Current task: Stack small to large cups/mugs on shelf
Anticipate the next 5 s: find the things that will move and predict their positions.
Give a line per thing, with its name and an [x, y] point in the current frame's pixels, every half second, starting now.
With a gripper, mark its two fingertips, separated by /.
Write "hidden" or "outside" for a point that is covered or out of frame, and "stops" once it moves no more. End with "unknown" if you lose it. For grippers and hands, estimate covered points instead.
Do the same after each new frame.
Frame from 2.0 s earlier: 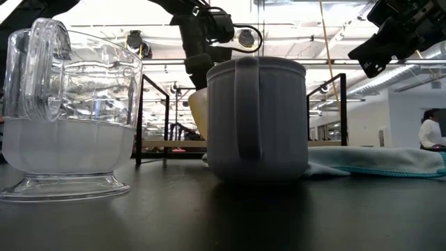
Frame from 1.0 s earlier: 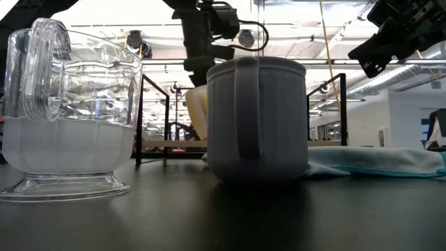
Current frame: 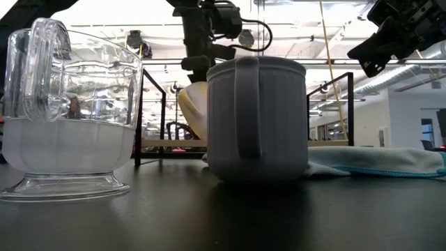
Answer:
yellow and white mug: [203, 111] [210, 109] [218, 111] [221, 112] stops
left gripper: [207, 98]/[212, 97] [213, 93]/[217, 92] [216, 89]/[220, 88] [217, 88]/[221, 87] [218, 84]/[222, 84] [220, 86]/[224, 85] [221, 86]/[225, 86] [222, 85]/[227, 86] [223, 83]/[227, 84] [224, 79]/[227, 82] [219, 82]/[223, 83]

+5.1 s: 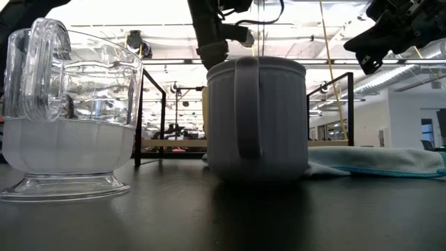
left gripper: [217, 83]/[222, 84] [209, 85]/[215, 86] [224, 72]/[228, 71] [233, 57]/[236, 55] [219, 55]/[223, 52] [212, 71]/[216, 69] [216, 74]/[213, 72] [218, 77]/[209, 76] [215, 83]/[208, 81] [215, 92]/[208, 89] [213, 99]/[207, 96]

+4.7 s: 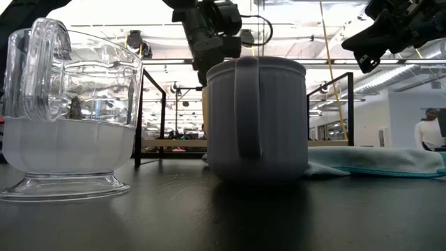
yellow and white mug: [223, 114] [223, 114] [216, 113] [210, 112] [203, 111] [198, 109] [192, 107] [192, 109] [194, 114] [192, 114] [187, 114]
left gripper: [215, 95]/[208, 91] [212, 102]/[206, 98] [208, 101]/[203, 99] [203, 101]/[199, 99] [199, 100]/[195, 99] [193, 99]/[190, 97] [187, 97]/[184, 96] [185, 99]/[181, 98] [186, 105]/[181, 103] [186, 104]/[180, 103] [184, 99]/[176, 98]

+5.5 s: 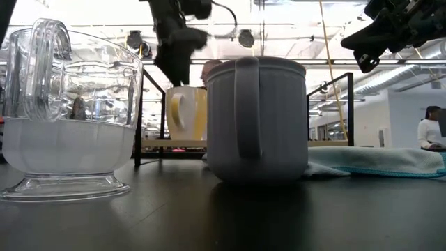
left gripper: [187, 85]/[178, 87] [156, 26]/[153, 24] [132, 17]/[95, 13] [142, 18]/[97, 39] [137, 35]/[92, 64] [134, 42]/[92, 71] [133, 50]/[88, 77] [131, 45]/[88, 78] [130, 25]/[94, 68] [128, 35]/[96, 69] [129, 48]/[95, 72]
right gripper: [340, 43]/[364, 73] [341, 40]/[364, 70] [340, 27]/[362, 62] [340, 29]/[361, 63] [338, 35]/[359, 71] [337, 36]/[355, 75] [337, 27]/[354, 71] [339, 23]/[355, 72] [345, 9]/[354, 63] [343, 19]/[352, 64] [333, 36]/[345, 72]

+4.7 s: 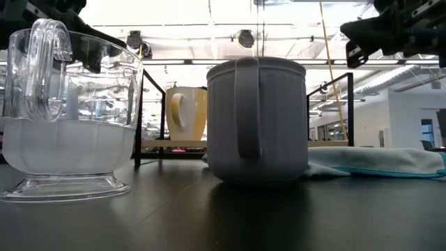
left gripper: [127, 46]/[96, 73] [128, 50]/[94, 72] [121, 57]/[93, 74] [125, 62]/[93, 77] [125, 62]/[92, 77] [125, 64]/[92, 78] [125, 66]/[92, 78] [124, 68]/[92, 78] stops
right gripper: [340, 29]/[350, 68] [329, 33]/[339, 70] [313, 15]/[317, 53] [281, 22]/[294, 47] [277, 34]/[270, 60] [273, 47]/[259, 68] [269, 62]/[255, 72] [265, 76]/[252, 75] [267, 83]/[257, 81] [266, 86]/[259, 84] [272, 88]/[267, 86]

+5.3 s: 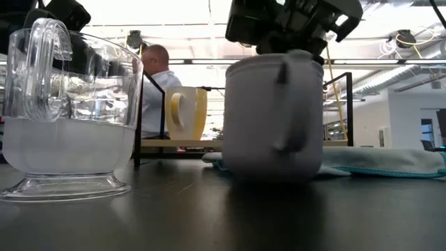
gray ribbed mug: [273, 117] [278, 84] [283, 50] [269, 65] [254, 81] [253, 96] [251, 106] [251, 110] [253, 114] [255, 116] [256, 116]
left gripper: [124, 70]/[92, 79] [123, 71]/[92, 79] [123, 73]/[92, 80] [121, 74]/[92, 80] [120, 75]/[92, 80] [120, 75]/[92, 80] [119, 75]/[92, 80] stops
right gripper: [279, 89]/[274, 88] [276, 62]/[271, 61] [273, 35]/[268, 35] [267, 53]/[263, 52] [261, 70]/[257, 70] [259, 88]/[255, 87] [258, 98]/[253, 96] [258, 102]/[254, 100] [259, 104]/[255, 103] [262, 106]/[256, 105] [263, 106]/[257, 105]

